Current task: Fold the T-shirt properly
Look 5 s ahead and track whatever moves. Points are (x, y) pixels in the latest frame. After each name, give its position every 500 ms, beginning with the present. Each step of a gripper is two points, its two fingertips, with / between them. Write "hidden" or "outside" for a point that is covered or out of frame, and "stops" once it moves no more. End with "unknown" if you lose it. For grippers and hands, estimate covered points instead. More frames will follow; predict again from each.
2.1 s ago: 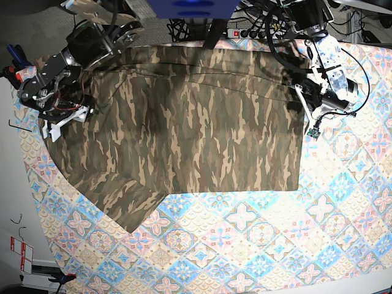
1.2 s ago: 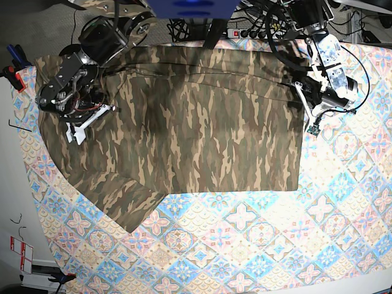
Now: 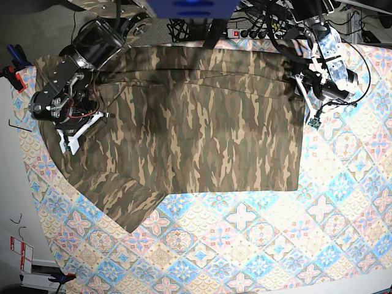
camouflage T-shirt: (170, 125) (170, 125) (170, 125) (170, 126) (170, 128) (170, 131) (170, 134) (170, 134) (171, 134) (172, 134) (175, 134)
left gripper: (100, 110)/(96, 121) (99, 111)/(96, 121) (99, 112)/(96, 122) (96, 119)/(94, 128) (102, 133)/(98, 143) (105, 143)/(100, 155) (102, 148)/(97, 160) (113, 158)/(110, 169) (120, 172)/(122, 186) (97, 183)/(99, 198) (95, 181)/(96, 196)
right gripper: (292, 86)/(296, 98) (285, 84)/(289, 96) (281, 91)/(286, 102) (286, 99)/(290, 107) (289, 103)/(293, 111) (294, 108)/(299, 116) (299, 114)/(304, 122) (298, 116)/(303, 124) (296, 123)/(302, 133) (295, 137)/(302, 149) (295, 140)/(302, 153)

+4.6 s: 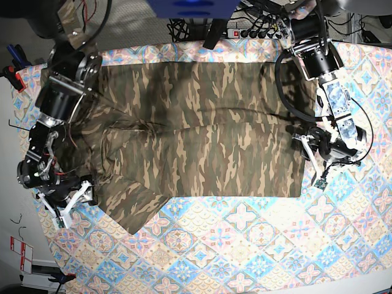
camouflage T-shirt: (173, 134) (176, 134) (178, 134) (181, 135) (182, 135) (182, 135) (182, 135) (180, 135) stops
left gripper: (91, 186)/(92, 202) (97, 179)/(97, 194) (104, 172)/(102, 186) (110, 165)/(107, 178) (108, 166)/(105, 178) (106, 166)/(103, 177) (104, 167)/(101, 176) (89, 160)/(85, 172) (82, 155)/(76, 169) (84, 156)/(78, 169) (83, 157)/(79, 167)
right gripper: (295, 141)/(302, 153) (295, 140)/(302, 153) (296, 139)/(302, 152) (296, 138)/(303, 151) (290, 147)/(294, 161) (284, 155)/(286, 170) (279, 164)/(278, 179) (272, 163)/(270, 178) (267, 164)/(265, 179) (263, 166)/(262, 180) (262, 168)/(262, 179)

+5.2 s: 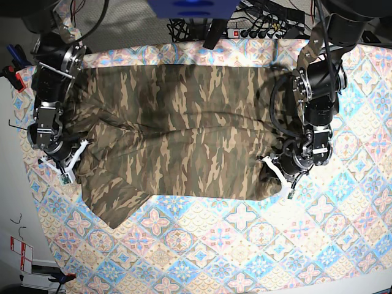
camouflage T-shirt: (176, 135) (176, 133) (178, 131) (177, 128) (176, 127) stops
left gripper: (82, 156)/(79, 165) (88, 156)/(86, 164) (93, 154)/(91, 161) (92, 144)/(90, 150) (92, 137)/(90, 144) (93, 133)/(92, 140) (94, 131)/(92, 138) (94, 132)/(92, 138) (97, 132)/(95, 138) (100, 132)/(98, 138) (102, 132)/(101, 138)
right gripper: (264, 167)/(264, 178) (281, 165)/(285, 176) (286, 161)/(291, 174) (278, 180)/(279, 193) (264, 190)/(264, 204) (269, 179)/(270, 192) (268, 171)/(268, 184) (258, 172)/(257, 185) (251, 175)/(249, 187) (246, 173)/(245, 186) (242, 171)/(242, 184)

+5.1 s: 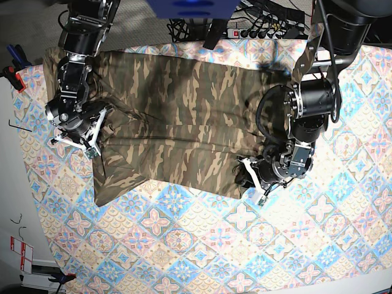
left gripper: (103, 132)/(101, 138) (104, 131)/(102, 138) (106, 130)/(104, 137) (106, 130)/(104, 137) (106, 129)/(105, 136) (107, 129)/(105, 135) (108, 128)/(106, 135) stops
right gripper: (241, 170)/(241, 184) (257, 178)/(259, 191) (265, 180)/(269, 195) (263, 171)/(263, 184) (260, 172)/(261, 185) (252, 172)/(253, 185) (260, 176)/(263, 189) (272, 182)/(275, 196) (274, 179)/(276, 193) (272, 173)/(275, 186) (258, 172)/(260, 185)

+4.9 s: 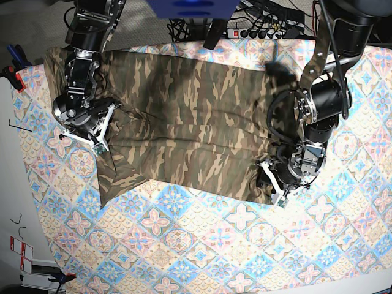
camouflage T-shirt: (177, 125) (176, 124) (176, 124) (177, 125) (178, 125) (178, 125) (178, 125) (177, 124) (177, 122) (177, 119) (181, 116)
left gripper: (110, 128)/(108, 135) (109, 125)/(107, 132) (109, 125)/(107, 132) (109, 125)/(107, 132) (109, 125)/(107, 132) (108, 126)/(107, 132) (108, 126)/(107, 132) (109, 122)/(108, 128) (110, 120)/(108, 127) stops
right gripper: (260, 172)/(261, 185) (254, 172)/(255, 184) (254, 173)/(255, 184) (264, 173)/(268, 185) (277, 175)/(282, 190) (268, 177)/(269, 192) (265, 173)/(266, 189) (256, 172)/(257, 183) (263, 169)/(265, 179) (275, 165)/(278, 174) (289, 161)/(293, 169)

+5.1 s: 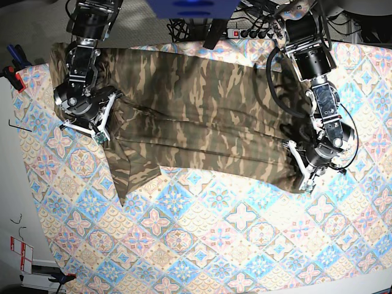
camouflage T-shirt: (183, 116) (187, 110) (187, 99) (183, 91) (181, 88) (180, 88) (180, 88) (179, 95) (178, 106) (179, 107) (180, 109)
left gripper: (111, 119)/(109, 126) (104, 119)/(102, 126) (98, 98)/(96, 105) (96, 81)/(94, 88) (98, 80)/(96, 87) (104, 77)/(100, 88) (110, 75)/(101, 92) (111, 85)/(104, 100) (114, 103)/(109, 116) (115, 109)/(110, 122) (116, 116)/(110, 129)
right gripper: (293, 159)/(296, 168) (299, 148)/(303, 157) (302, 132)/(306, 140) (299, 105)/(303, 114) (298, 101)/(302, 112) (297, 99)/(302, 112) (296, 98)/(301, 113) (292, 108)/(296, 122) (286, 124)/(290, 137) (286, 130)/(289, 144) (285, 137)/(289, 150)

